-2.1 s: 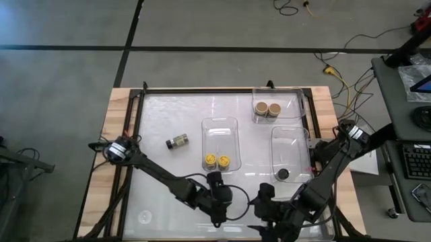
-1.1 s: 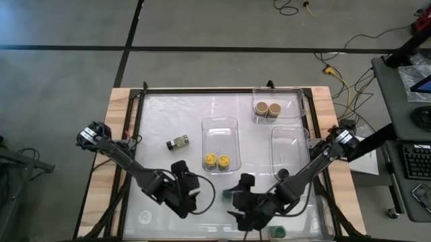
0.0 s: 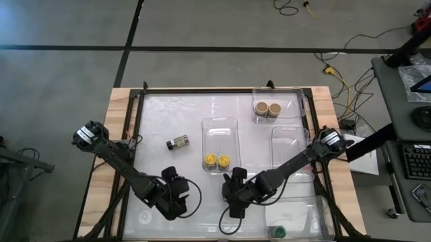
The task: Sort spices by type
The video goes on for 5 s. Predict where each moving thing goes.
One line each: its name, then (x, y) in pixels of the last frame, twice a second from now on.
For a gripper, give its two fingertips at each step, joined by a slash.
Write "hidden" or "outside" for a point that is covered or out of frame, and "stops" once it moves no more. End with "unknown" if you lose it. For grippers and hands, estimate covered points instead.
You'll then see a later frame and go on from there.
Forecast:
green-capped spice jar: hidden hidden (257, 209) (272, 216) (287, 224) (290, 227) (289, 229) (288, 231) stops
robot's left gripper: (185, 184)/(188, 195) (188, 189)/(190, 201) (197, 179)/(200, 192) (197, 168)/(203, 179) (198, 169)/(204, 180) (198, 168)/(204, 179) (198, 168)/(205, 179) (199, 168)/(205, 179) (193, 176)/(199, 186) (169, 137)/(177, 150) (168, 134)/(174, 148)
robot's right gripper: (226, 200)/(227, 187) (226, 199)/(226, 190) (259, 212)/(257, 201) (308, 221)/(306, 210) (298, 235)/(296, 224) (292, 236)/(290, 225) (290, 238)/(288, 226) outside/(288, 229) outside/(289, 227) (277, 234)/(276, 212) (261, 216)/(265, 194)

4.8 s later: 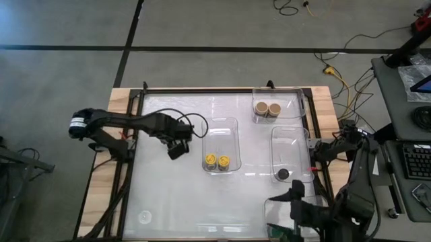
robot's left gripper: (168, 132)/(175, 146) (165, 136)/(171, 149) (169, 139)/(173, 150) (168, 151)/(172, 157) (153, 167)/(159, 172) (148, 191)/(156, 195) (159, 197)/(166, 202) (177, 189)/(176, 199) (169, 188)/(169, 197) (120, 209)/(125, 218) (140, 215)/(145, 223)
robot's right gripper: (268, 223)/(269, 201) (254, 206)/(259, 186) (247, 201)/(252, 183) (246, 198)/(250, 180) (248, 199)/(250, 181) (256, 211)/(257, 193) (261, 215)/(260, 198) (261, 215)/(261, 197) (262, 218)/(262, 200) (256, 210)/(257, 193) (257, 210)/(257, 193)

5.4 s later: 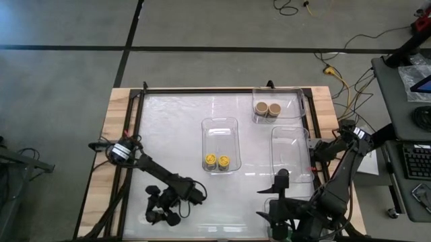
black-capped spice jar: hidden hidden (146, 227) (146, 226) (146, 225) (146, 225) (145, 226) (148, 224) (155, 218) (175, 203) (199, 196)
robot's left gripper: (147, 217)/(152, 225) (146, 214)/(152, 225) (142, 214)/(148, 226) (138, 216)/(136, 231) (144, 213)/(143, 228) (137, 212)/(134, 227) (138, 212)/(135, 227) (142, 217)/(139, 229) (146, 211)/(144, 221) (171, 192)/(167, 200) (195, 180)/(190, 183)
robot's right gripper: (257, 211)/(257, 193) (257, 211)/(257, 193) (257, 213)/(258, 193) (257, 212)/(258, 193) (255, 211)/(256, 190) (253, 209)/(256, 189) (249, 203)/(253, 184) (246, 202)/(250, 183) (245, 203)/(249, 185) (240, 199)/(246, 183) (219, 195)/(226, 183)

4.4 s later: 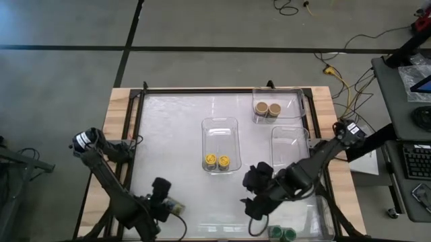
black-capped spice jar: (170, 204) (194, 198) (201, 199) (204, 201) (205, 199) (205, 197) (206, 190) (208, 176) (219, 176) (220, 184) (219, 193)
robot's left gripper: (166, 195)/(162, 203) (191, 181)/(185, 184) (203, 182)/(198, 183) (204, 181)/(199, 181) (205, 179)/(200, 179) (204, 178)/(201, 180) (191, 172)/(195, 187) (201, 178)/(210, 196) (211, 184)/(219, 205) (213, 184)/(221, 205) (214, 180)/(221, 200)
robot's right gripper: (242, 201)/(246, 184) (223, 195)/(230, 183) (207, 196)/(212, 184) (202, 197)/(205, 186) (196, 194)/(198, 185) (196, 192)/(198, 186) (199, 189)/(199, 182) (202, 172)/(202, 161) (211, 183)/(212, 169) (245, 167)/(248, 154) (240, 194)/(239, 182)

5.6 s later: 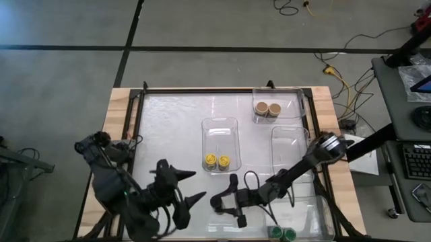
black-capped spice jar: (218, 204) (209, 205) (201, 203) (202, 202) (203, 201) (203, 201) (203, 201) hidden hidden hidden hidden
robot's left gripper: (197, 173)/(206, 191) (197, 173)/(207, 190) (194, 170)/(205, 187) (192, 168)/(203, 185) (192, 168)/(203, 185) (190, 169)/(200, 186) (176, 169)/(186, 185) (173, 171)/(182, 187) stops
robot's right gripper: (214, 209)/(213, 198) (206, 212)/(204, 202) (198, 209)/(197, 199) (198, 206)/(197, 197) (199, 208)/(197, 194) (197, 213)/(194, 196) (202, 212)/(199, 195) (199, 208)/(199, 192) (199, 210)/(197, 194) (203, 213)/(198, 198) (206, 214)/(197, 202)

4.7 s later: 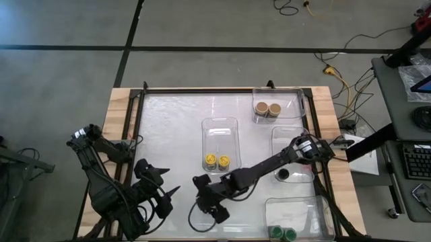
black-capped spice jar: hidden hidden hidden (241, 188) (261, 180) (281, 173) (297, 167) (296, 171) (294, 172) stops
robot's left gripper: (170, 170)/(180, 186) (170, 171)/(179, 186) (169, 170)/(179, 185) (172, 173)/(181, 189) (190, 179)/(199, 195) (198, 183)/(207, 199) (197, 181)/(206, 197) (197, 185)/(206, 201) stops
robot's right gripper: (204, 212)/(197, 198) (206, 214)/(198, 204) (205, 212)/(200, 203) (235, 196)/(232, 185) (286, 167)/(286, 157) (295, 162)/(297, 153) (293, 169)/(294, 160) (293, 172)/(294, 163) (291, 176)/(291, 167) (290, 178)/(290, 169) (290, 179)/(290, 170)

